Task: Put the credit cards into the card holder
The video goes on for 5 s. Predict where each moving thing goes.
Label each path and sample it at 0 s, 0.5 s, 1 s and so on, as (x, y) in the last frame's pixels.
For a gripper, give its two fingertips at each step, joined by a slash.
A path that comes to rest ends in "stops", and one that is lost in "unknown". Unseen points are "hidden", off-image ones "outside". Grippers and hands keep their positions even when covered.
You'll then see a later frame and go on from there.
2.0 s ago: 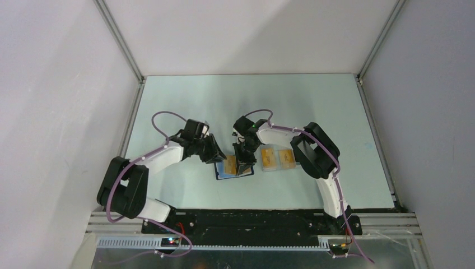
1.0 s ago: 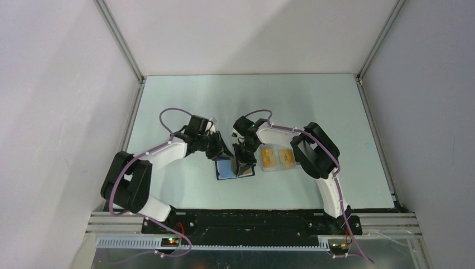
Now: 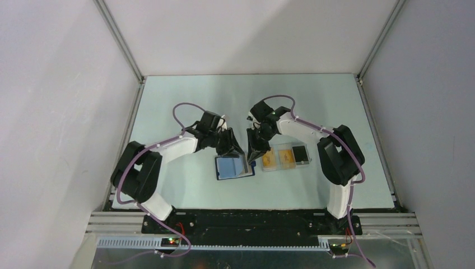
robot's left gripper: (240, 156)/(244, 153) (240, 159)/(244, 157) (234, 162)/(236, 161) (227, 159)/(230, 158) (231, 148)/(235, 147) (251, 146)/(255, 145) (260, 151)/(264, 150) stops
robot's right gripper: (248, 161)/(249, 161) (251, 161)/(253, 161) (240, 166)/(241, 166) (241, 167)/(242, 167) (261, 137)/(269, 138) (277, 151)/(283, 153) (272, 156)/(276, 157) stops

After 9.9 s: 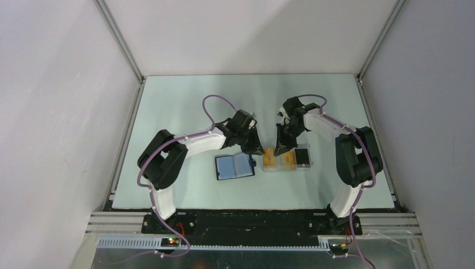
robot's right gripper: (275, 155)/(275, 155) (279, 156)/(279, 156) (276, 156)/(282, 158) (277, 161)/(283, 162) (284, 161)/(289, 161) (282, 162)/(289, 162) (284, 164)/(291, 162) (285, 163)/(292, 161) (287, 159)/(295, 157) (284, 162)/(290, 161) (287, 160)/(291, 159)

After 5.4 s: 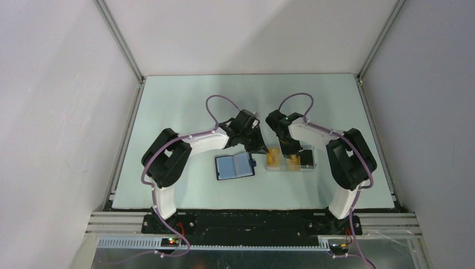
robot's right gripper: (292, 157)/(296, 156) (283, 158)/(293, 157) (286, 161)/(291, 160) (289, 159)/(295, 157) (289, 158)/(298, 155) (293, 156)/(302, 154) (284, 153)/(295, 152) (279, 155)/(283, 156) (279, 155)/(283, 156) stops

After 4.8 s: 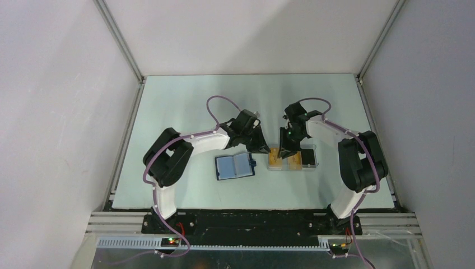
robot's right gripper: (279, 157)/(282, 158) (278, 159)/(282, 159) (278, 157)/(282, 157) (280, 157)/(284, 157) (279, 157)/(281, 157) (279, 157)/(281, 157) (278, 155)/(280, 155) (271, 152)/(273, 152) stops

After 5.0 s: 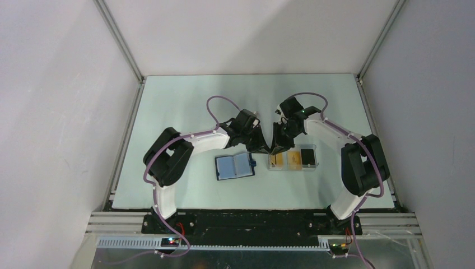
gold credit card: (273, 156) (279, 155) (286, 155) (289, 155) (290, 156) (289, 158) stops
robot's right gripper: (271, 153)/(273, 153) (275, 154)/(277, 154) (285, 154)/(285, 154) (293, 152)/(293, 152) (292, 155)/(292, 155) (284, 157)/(287, 157) (287, 156)/(293, 157) (289, 156)/(295, 157) (289, 162)/(298, 162) (284, 160)/(294, 160) (286, 160)/(298, 159)

